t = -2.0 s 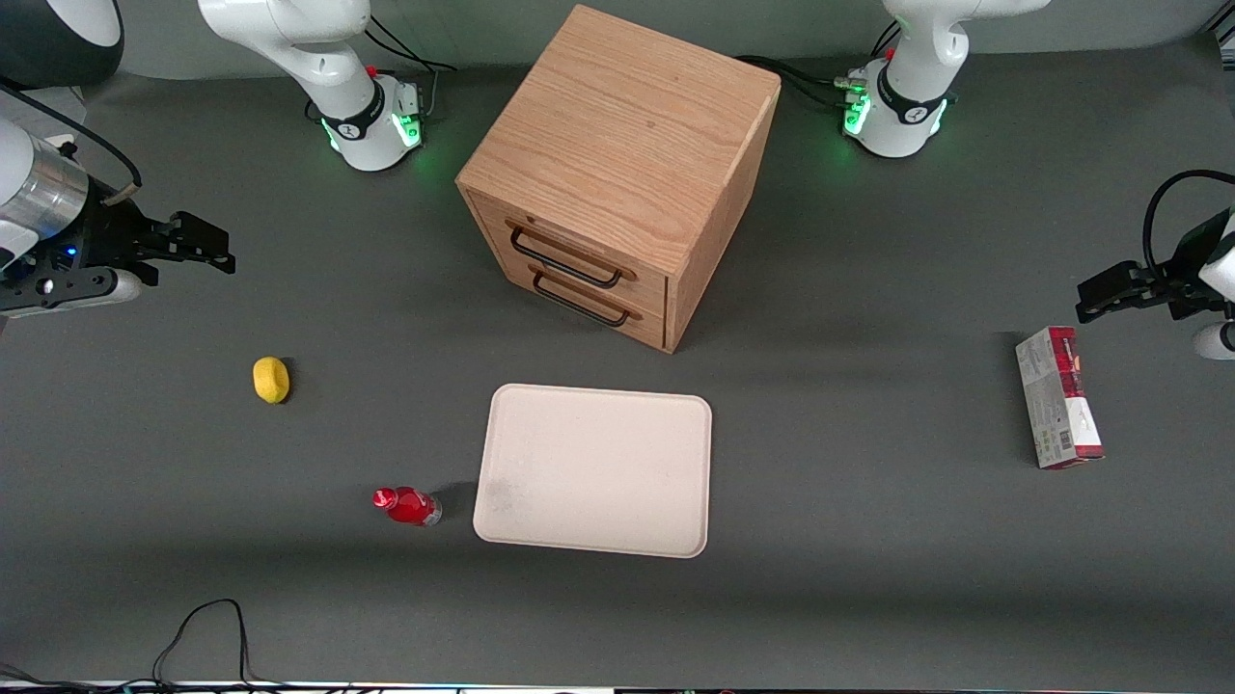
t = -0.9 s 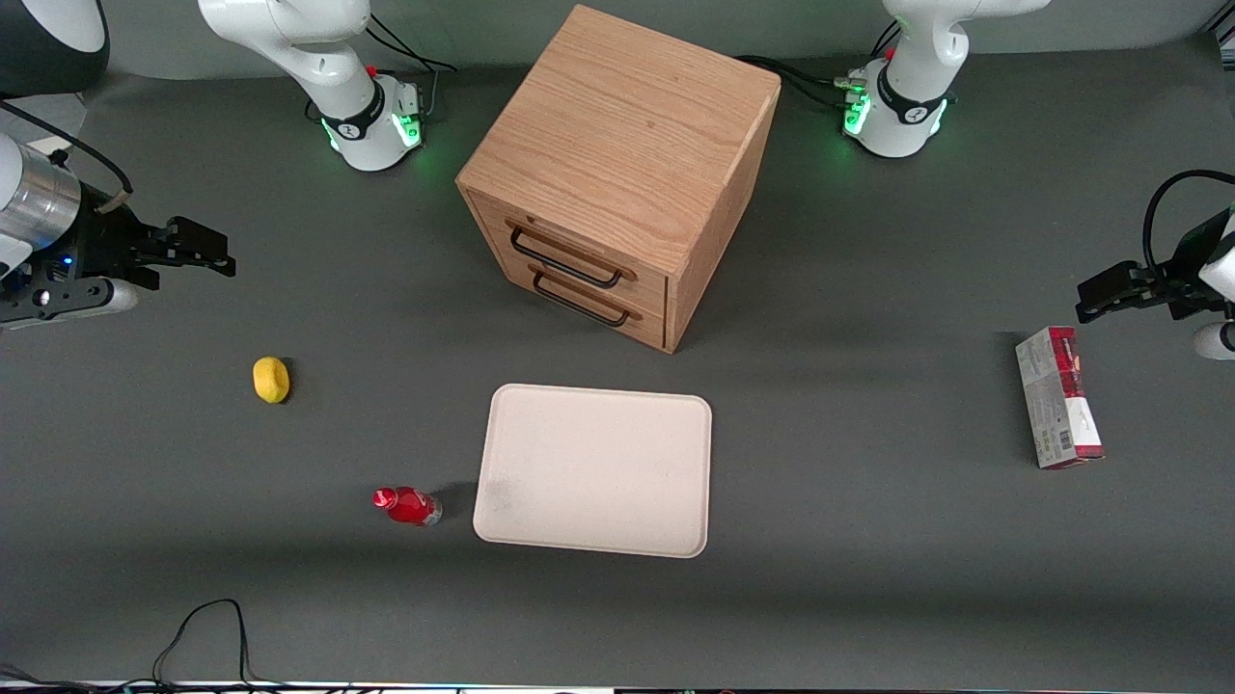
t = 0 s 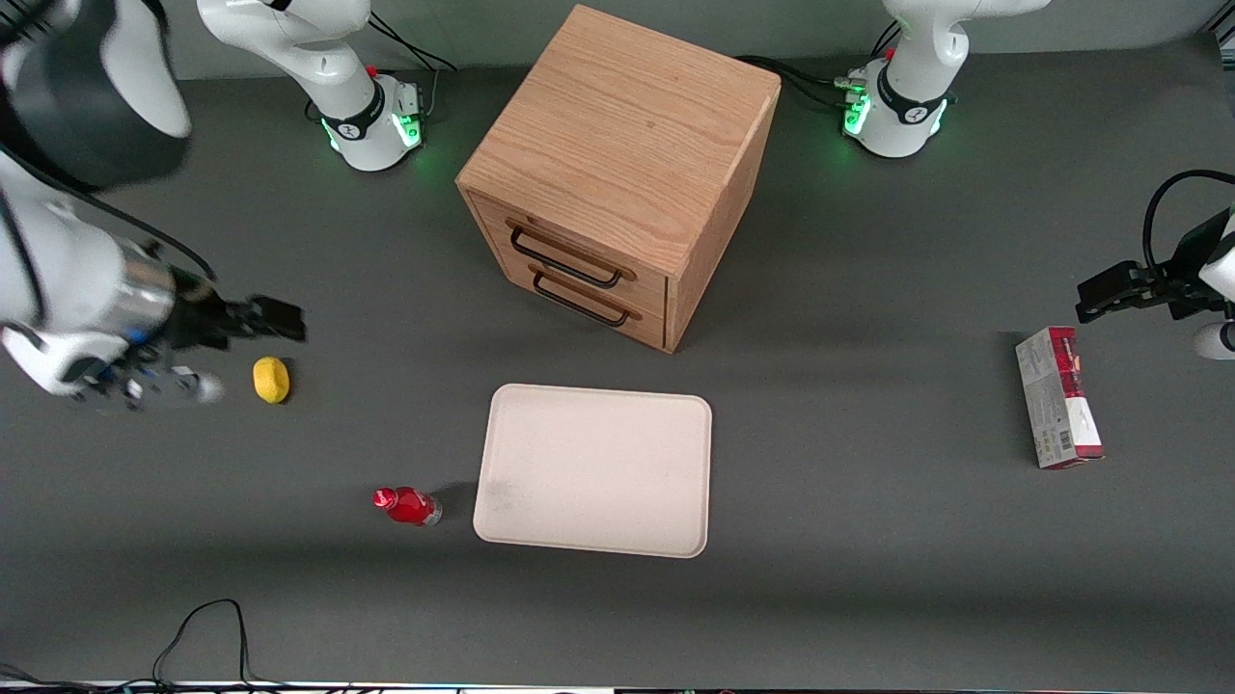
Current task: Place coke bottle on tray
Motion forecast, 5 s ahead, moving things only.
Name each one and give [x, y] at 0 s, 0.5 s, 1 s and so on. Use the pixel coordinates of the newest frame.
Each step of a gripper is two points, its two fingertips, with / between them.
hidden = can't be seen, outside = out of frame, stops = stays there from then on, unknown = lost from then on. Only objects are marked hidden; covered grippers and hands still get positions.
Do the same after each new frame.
red coke bottle: [407, 505] [407, 505] [407, 505] [407, 505] [407, 505] [408, 505] [409, 502] [382, 470] [331, 415] [317, 386] [365, 399]
gripper: [231, 342]/[302, 334] [330, 445]/[396, 440] [341, 486]/[405, 483] [357, 501]/[417, 498] [361, 503]/[421, 500] [374, 502]/[414, 501] [385, 502]/[405, 501] [373, 482]/[393, 482] [296, 413]/[320, 413] [267, 374]/[292, 373] [337, 394]/[361, 395]

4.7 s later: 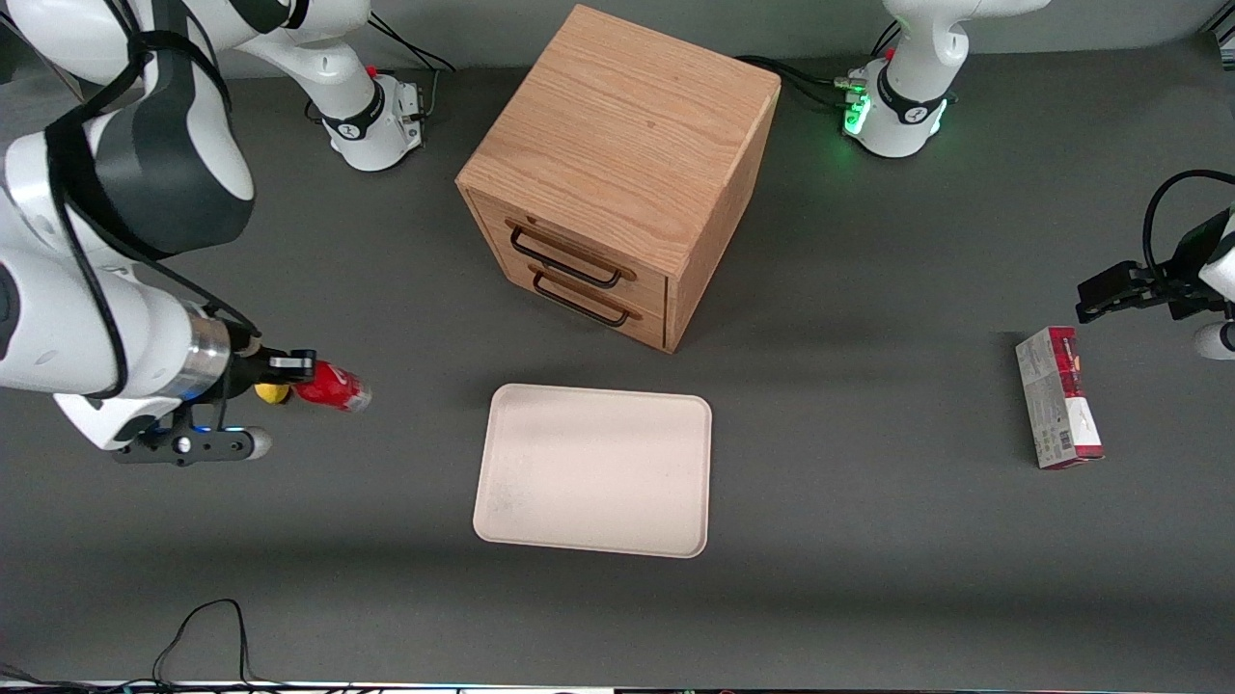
red coke bottle: [328, 386] [401, 411] [464, 440] [486, 473] [494, 484] stops
gripper: [285, 377]/[310, 376] [385, 407]/[407, 408] [433, 425]/[454, 427] [457, 467]/[478, 470] [468, 476]/[488, 479] [474, 476]/[493, 479] [460, 476]/[504, 482] [448, 473]/[506, 481] [375, 435]/[439, 438] [223, 350]/[292, 342] [177, 276]/[248, 262]

